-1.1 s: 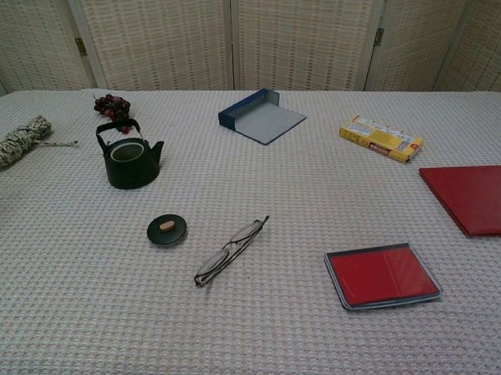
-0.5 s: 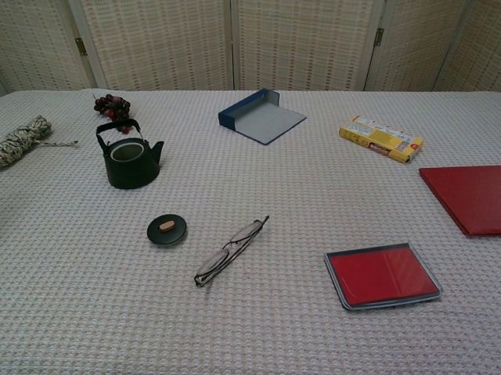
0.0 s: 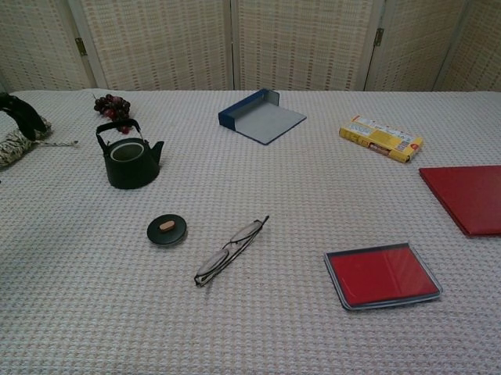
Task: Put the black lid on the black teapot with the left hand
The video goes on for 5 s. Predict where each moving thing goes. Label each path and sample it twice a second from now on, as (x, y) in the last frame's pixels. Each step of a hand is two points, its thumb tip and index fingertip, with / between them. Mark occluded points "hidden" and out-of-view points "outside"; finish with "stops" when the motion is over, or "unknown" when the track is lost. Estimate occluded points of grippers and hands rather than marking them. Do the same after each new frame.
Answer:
black teapot lid with wooden knob: (167, 230) (167, 230) (167, 230) (167, 230) (167, 230) (163, 227) (157, 200) (144, 148) (136, 143) (127, 143) (124, 142)
left robot hand: (0, 182)/(44, 132) (94, 224)/(153, 183) (132, 239)/(199, 195) (143, 246)/(201, 211) (145, 247)/(191, 220) (148, 243)/(185, 221) (143, 217)/(178, 194) (133, 165)/(164, 141) (126, 159)/(153, 137) (115, 158)/(144, 136) (114, 156)/(147, 126)

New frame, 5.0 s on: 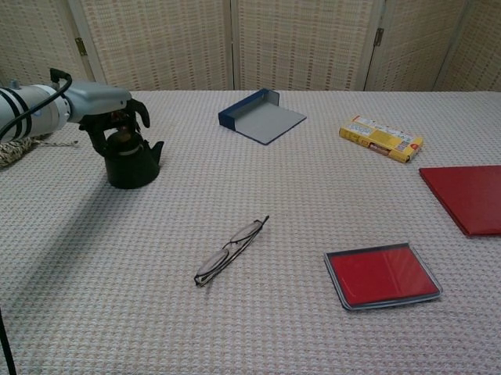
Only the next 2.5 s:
left robot hand: (114, 156)/(147, 126) (115, 155)/(151, 117) (107, 160)/(145, 121) (95, 173)/(135, 134) (63, 137)/(88, 99) outside

